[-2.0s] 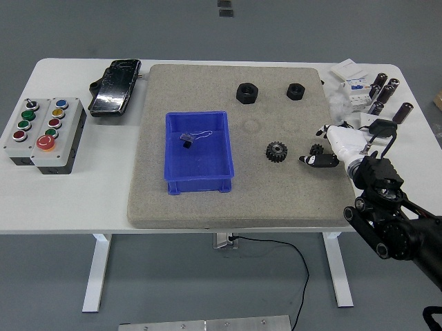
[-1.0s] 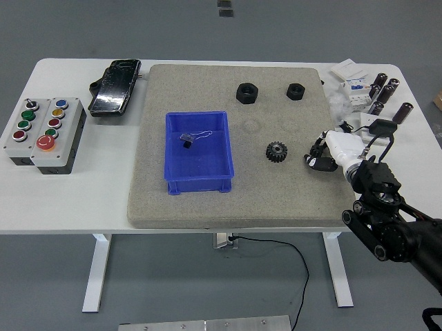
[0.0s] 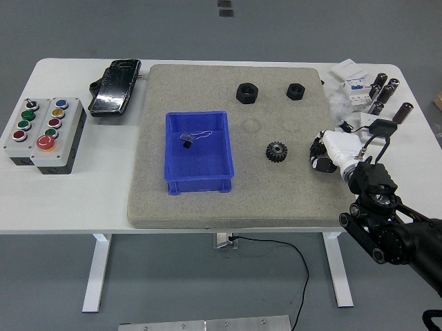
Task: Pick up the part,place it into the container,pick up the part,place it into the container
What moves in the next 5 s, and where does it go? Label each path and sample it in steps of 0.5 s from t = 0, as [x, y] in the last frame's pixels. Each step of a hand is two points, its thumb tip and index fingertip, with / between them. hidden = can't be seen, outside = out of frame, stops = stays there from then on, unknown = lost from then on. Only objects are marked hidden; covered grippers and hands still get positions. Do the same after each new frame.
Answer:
small black gear: [318, 148] [274, 132] hidden [228, 150] [228, 150] [228, 150] [228, 150] [228, 150] [228, 150] [228, 150] [229, 147]
white and black robot hand: [312, 157]/[316, 143] [271, 143]/[271, 126] [202, 139]/[193, 128] [227, 122]/[220, 105] [230, 142]/[228, 123] [230, 154]/[227, 131] [228, 158]/[223, 132] [228, 159]/[225, 134] [228, 162]/[222, 138] [229, 160]/[223, 142] [230, 154]/[224, 139]

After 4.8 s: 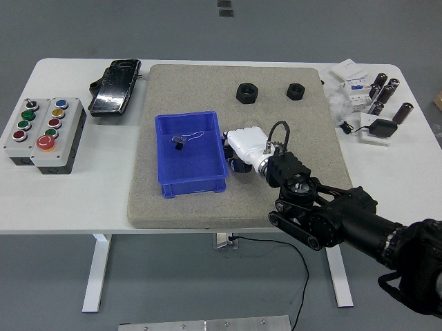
small black gear: [228, 151] [230, 140] [233, 123] [196, 127] [207, 149] [213, 163] stops
white and black robot hand: [229, 159]/[224, 143] [231, 147]/[224, 132] [233, 130]/[227, 114] [200, 136]/[189, 119] [203, 135]/[196, 109] [227, 133]/[226, 103] [264, 140]/[270, 111] [265, 154]/[276, 126] [255, 157]/[274, 136] [259, 162]/[274, 142] [264, 156]/[271, 138]

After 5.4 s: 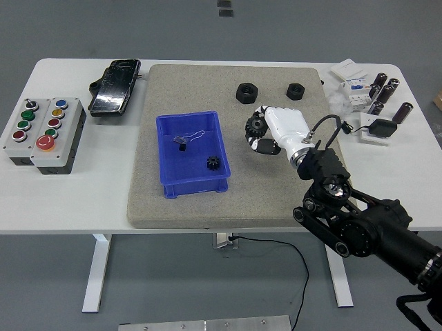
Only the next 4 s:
large black gear: [256, 127] [195, 141] [186, 162] [181, 174] stops
white and black robot hand: [249, 137]/[255, 116] [191, 154]/[191, 127] [193, 156]/[194, 124] [227, 135]/[237, 107] [281, 132]/[286, 105] [332, 148]/[323, 117] [359, 111]/[336, 109] [373, 109]/[349, 108] [381, 110]/[354, 111]

